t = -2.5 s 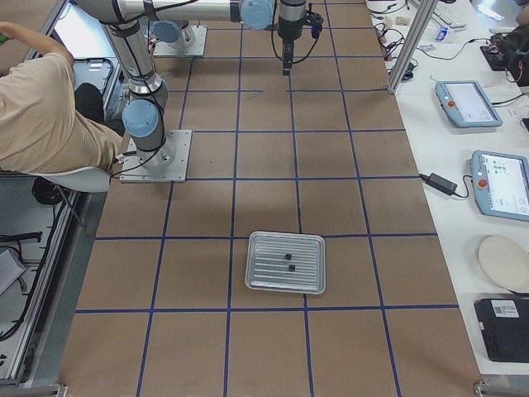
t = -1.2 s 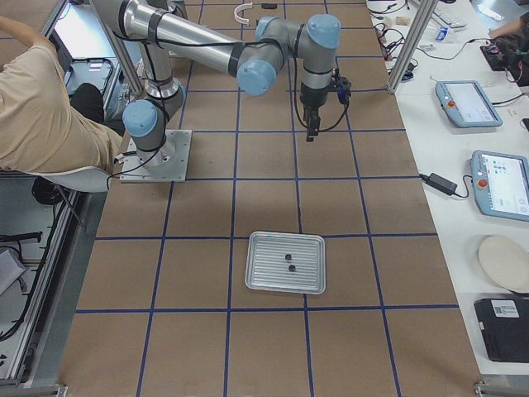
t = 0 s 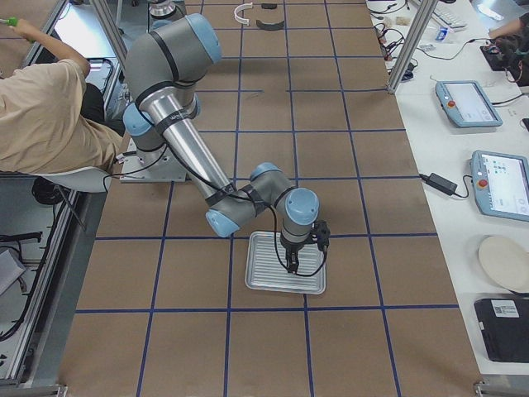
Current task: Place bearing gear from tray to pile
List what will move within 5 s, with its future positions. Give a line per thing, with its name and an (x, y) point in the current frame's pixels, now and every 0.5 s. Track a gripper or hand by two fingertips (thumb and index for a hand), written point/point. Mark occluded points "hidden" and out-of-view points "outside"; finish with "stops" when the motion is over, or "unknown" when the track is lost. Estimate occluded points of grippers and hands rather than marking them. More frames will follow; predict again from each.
small black bearing gear: hidden hidden hidden hidden hidden hidden hidden (303, 208) (303, 136) (294, 92) (283, 82)
hand on the left: (14, 22)/(11, 27) (19, 28)/(15, 31) (25, 34)/(20, 36) (30, 40)/(24, 40) (23, 40)/(18, 37) (19, 37)/(15, 36) (19, 34)/(15, 35) (19, 35)/(15, 37) (19, 42)/(16, 43) (21, 45)/(18, 47) (27, 47)/(23, 50)
robot's right gripper: (288, 243)/(290, 268) (289, 248)/(287, 272) (290, 249)/(286, 270) (289, 252)/(286, 268) (289, 254)/(287, 267) (290, 256)/(288, 265) (294, 251)/(293, 257) (309, 199)/(310, 205) (311, 125)/(312, 130) (292, 86)/(294, 90) (277, 77)/(279, 81)

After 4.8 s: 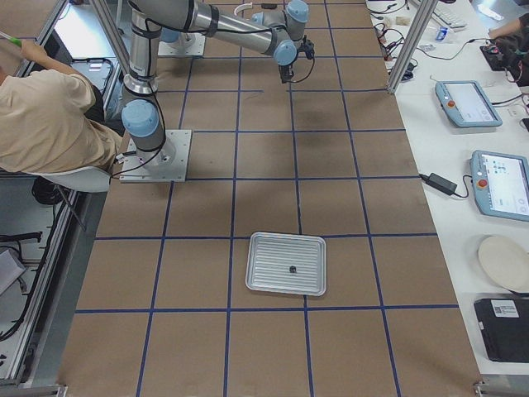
small black bearing gear: (284, 81) (281, 82) (278, 83) (275, 84) (275, 84) hidden hidden hidden hidden (283, 75) (286, 49)
hand on the left: (23, 45)/(19, 48) (33, 51)/(29, 54) (44, 57)/(39, 59) (55, 60)/(49, 62) (67, 54)/(61, 58) (83, 62)/(81, 64) (102, 78)/(106, 78) (106, 84)/(111, 83) (90, 79)/(91, 78) (75, 73)/(71, 73) (72, 73)/(69, 79)
robot's left gripper: outside outside outside outside/(281, 3) (280, 37)/(279, 48) (279, 65)/(279, 77) (276, 75)/(276, 87) (277, 78)/(277, 89) (276, 82)/(276, 85) (283, 72)/(283, 75) (287, 46)/(287, 49)
robot's right gripper: (283, 78)/(284, 82) (275, 79)/(276, 83) (277, 76)/(280, 88) (292, 91)/(296, 106) (306, 147)/(310, 167) (300, 220)/(305, 244) (290, 249)/(294, 274) (291, 253)/(295, 276) (293, 259)/(297, 278) (293, 262)/(296, 277) (295, 265)/(297, 271)

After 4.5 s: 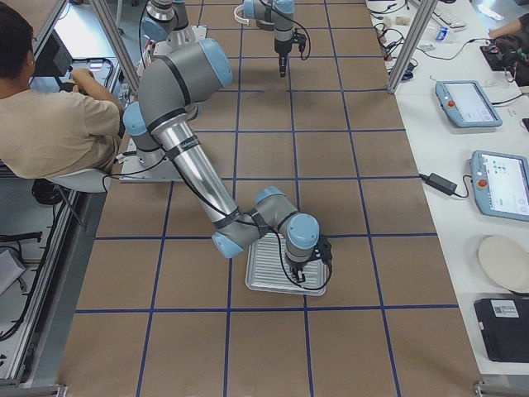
small black bearing gear: (283, 75) (286, 48) (288, 31) hidden hidden hidden hidden hidden hidden hidden hidden
small black bearing gear: hidden hidden (308, 233) (299, 171) (290, 109) (283, 84) (276, 81) stops
hand on the left: (74, 73)/(70, 73) (72, 73)/(69, 79) (72, 75)/(67, 83) (73, 79)/(67, 84) (74, 84)/(66, 85) (74, 91)/(66, 90) (74, 99)/(66, 98) (73, 98)/(66, 96) (73, 93)/(65, 90) outside outside
robot's left gripper: (283, 71)/(283, 74) (286, 45)/(287, 48) (288, 15)/(288, 17) outside/(280, 2) (275, 8)/(275, 10) (274, 8)/(273, 14) (279, 6)/(278, 15) (286, 21)/(286, 32) (282, 54)/(283, 66) (277, 72)/(279, 84) (276, 74)/(278, 84)
robot's right gripper: (293, 262)/(296, 277) (296, 264)/(297, 271) (317, 217)/(319, 223) (314, 138)/(315, 143) (293, 87)/(293, 91) (279, 78)/(279, 82) (281, 72)/(280, 82) (298, 78)/(299, 95) (302, 65)/(303, 83) (292, 55)/(294, 71) (290, 60)/(294, 76)

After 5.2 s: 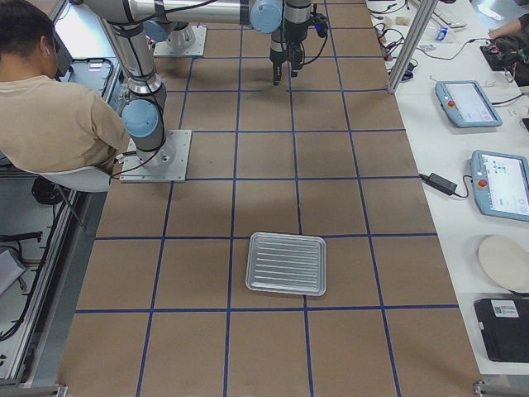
small black bearing gear: (275, 82) (280, 68) hidden hidden hidden hidden hidden hidden hidden hidden hidden
hand on the left: outside (63, 88)/(56, 86) (65, 90)/(58, 88) (69, 93)/(62, 91) (73, 96)/(66, 94) outside outside outside outside outside outside
robot's left gripper: (276, 77)/(277, 82) (279, 69)/(279, 72) (282, 32)/(281, 35) (274, 8)/(274, 10) (274, 9)/(273, 12) (274, 15)/(274, 17) (276, 14)/(275, 17) (276, 13)/(275, 18) outside/(278, 9) outside outside

